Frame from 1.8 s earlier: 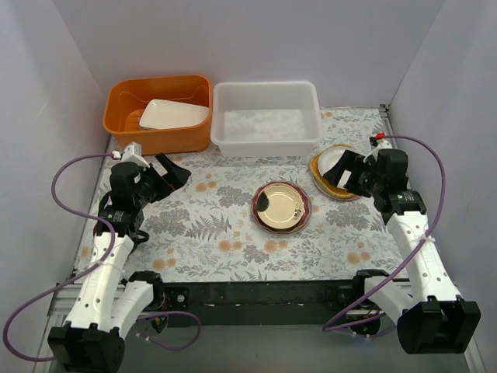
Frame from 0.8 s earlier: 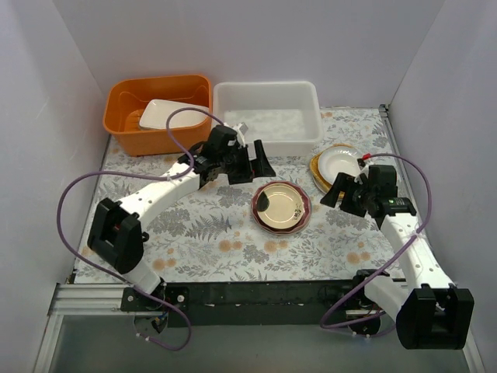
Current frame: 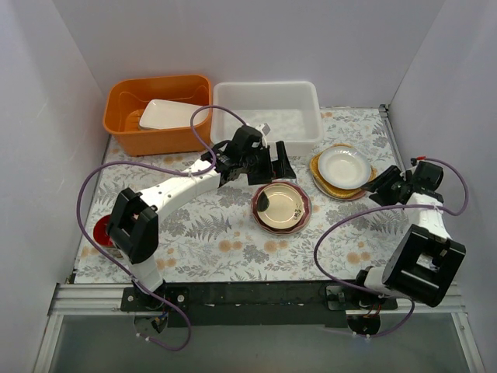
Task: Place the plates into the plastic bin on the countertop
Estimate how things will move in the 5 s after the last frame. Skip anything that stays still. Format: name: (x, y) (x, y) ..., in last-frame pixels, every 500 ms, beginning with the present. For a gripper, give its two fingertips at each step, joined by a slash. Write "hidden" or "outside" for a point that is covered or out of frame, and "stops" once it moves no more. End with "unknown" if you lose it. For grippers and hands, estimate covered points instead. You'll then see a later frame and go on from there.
white round plate: (344, 167) (344, 167) (344, 167) (342, 167) (343, 167) (347, 162) (340, 161) (313, 170) (300, 177) (298, 179) (295, 182)
robot's left gripper: (271, 181)/(295, 176) (268, 187)/(292, 182) (268, 189)/(292, 184) (268, 190)/(292, 186) (268, 190)/(292, 185) (268, 186)/(292, 180) (273, 183)/(295, 176) (275, 183)/(297, 176) (280, 184)/(288, 181) (281, 182)/(284, 181) (275, 189)/(278, 188)
robot's right gripper: (362, 186)/(370, 196) (364, 181)/(369, 188) (363, 178)/(367, 184) (360, 177)/(360, 178) (361, 174)/(361, 174) (368, 168)/(368, 168) (360, 166)/(360, 166) (331, 174)/(331, 174) (319, 179)/(319, 179) (319, 179)/(319, 179) (314, 181)/(319, 186)

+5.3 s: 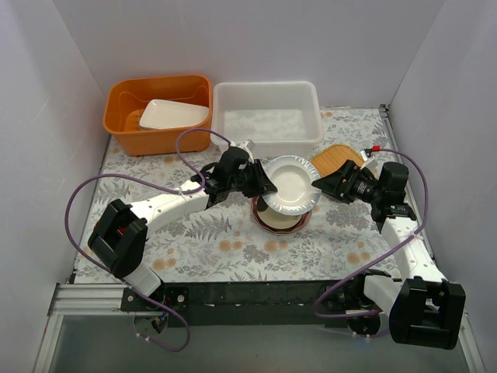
white round plate: (290, 185) (292, 183) (297, 175) (296, 157) (290, 137) (284, 119) (278, 116) (272, 113) (266, 114) (263, 114) (262, 117)
robot's left gripper: (273, 190)/(276, 189) (273, 188)/(276, 187) (279, 178)/(282, 177) (276, 162)/(280, 161) (273, 143)/(276, 142) (265, 125)/(268, 123) (256, 121)/(259, 119) (255, 121)/(258, 120) (251, 122)/(254, 120) (249, 123)/(252, 121) (248, 125)/(251, 123)
robot's right gripper: (313, 182)/(322, 189) (313, 184)/(324, 190) (312, 189)/(323, 195) (311, 196)/(322, 201) (309, 204)/(320, 209) (309, 208)/(319, 213) (308, 210)/(320, 215) stops

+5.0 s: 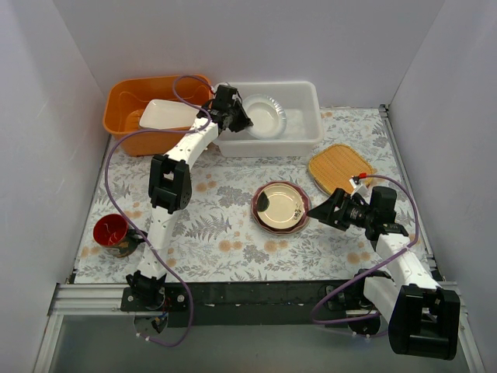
white round plate: (262, 117) (261, 121) (261, 126) stops
robot's left gripper: (248, 125)/(251, 123) (248, 128)/(251, 126) (249, 135)/(252, 134) (248, 135)/(255, 132) (240, 137)/(258, 129) (236, 127)/(259, 118) (240, 115)/(264, 105) (256, 156)/(282, 149) (251, 173)/(276, 166) (257, 182)/(282, 175) (261, 186)/(285, 180)
robot's right gripper: (308, 212)/(319, 218) (308, 212)/(319, 218) (307, 214)/(318, 220) (307, 214)/(318, 220) (307, 214)/(318, 220) (308, 213)/(320, 220) (314, 190)/(328, 196) (325, 184)/(341, 194) (344, 187)/(357, 198) (350, 195)/(360, 206) (357, 193)/(364, 203)

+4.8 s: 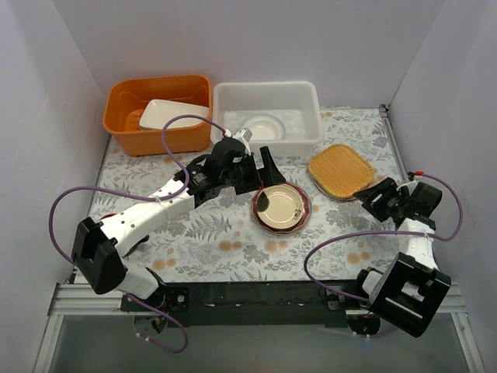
robot's left gripper: (260, 186)/(285, 179) (261, 187)/(286, 181) (263, 190)/(288, 184) (264, 192)/(289, 186) (265, 193)/(289, 188) (265, 194)/(289, 189) (264, 192)/(289, 188) stops
robot's right gripper: (355, 193)/(363, 203) (359, 190)/(365, 200) (358, 188)/(363, 199) (359, 182)/(364, 192) (354, 184)/(359, 193) (353, 181)/(356, 189) (352, 185)/(352, 187) (352, 185)/(352, 186) (355, 178)/(355, 179) stops

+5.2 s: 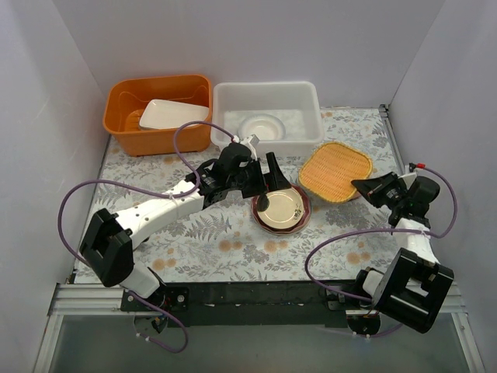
yellow woven square plate: (335, 172) (329, 168) (314, 171) (298, 177) (292, 181) (292, 182) (291, 185) (285, 188) (283, 189) (282, 187) (286, 163)
robot's left gripper: (267, 191)/(290, 185) (268, 190)/(291, 184) (266, 189)/(290, 183) (261, 190)/(285, 183) (271, 182)/(273, 181) (270, 182)/(273, 182) (270, 184)/(272, 183) (266, 188)/(268, 188) (263, 191)/(265, 190) (264, 187)/(266, 186) (266, 162)/(269, 161)
robot's right gripper: (354, 182)/(354, 182) (351, 177)/(351, 177) (333, 181)/(333, 181) (322, 184)/(322, 184) (315, 190)/(315, 191) (314, 191)/(314, 191) (312, 191)/(313, 194) (309, 195)/(313, 201) (309, 197)/(314, 203) (309, 199)/(314, 205) (308, 204)/(315, 209)

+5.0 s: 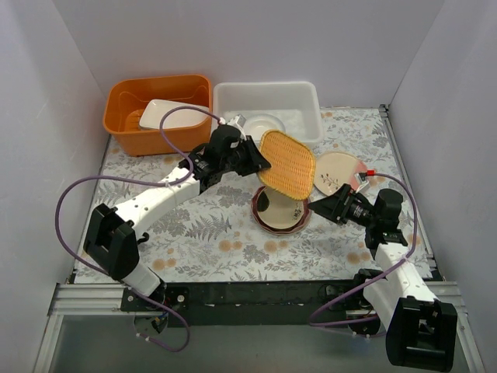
yellow woven square plate: (287, 165) (280, 135) (285, 126) (280, 117) (277, 111) (275, 109) (273, 108) (271, 115) (268, 121) (266, 124) (264, 127)
robot's left gripper: (267, 165)/(269, 164) (262, 135)/(264, 134) (267, 126)/(269, 125) (262, 118)/(264, 117) (261, 113)/(262, 112) (258, 113)/(260, 111) (256, 112)/(258, 110) (254, 122)/(256, 120) (255, 125)/(257, 123) (254, 127)/(256, 126) (244, 137)/(251, 134)
robot's right gripper: (308, 204)/(315, 209) (307, 207)/(314, 213) (307, 208)/(315, 215) (307, 210)/(315, 217) (307, 212)/(315, 219) (306, 213)/(314, 221) stops

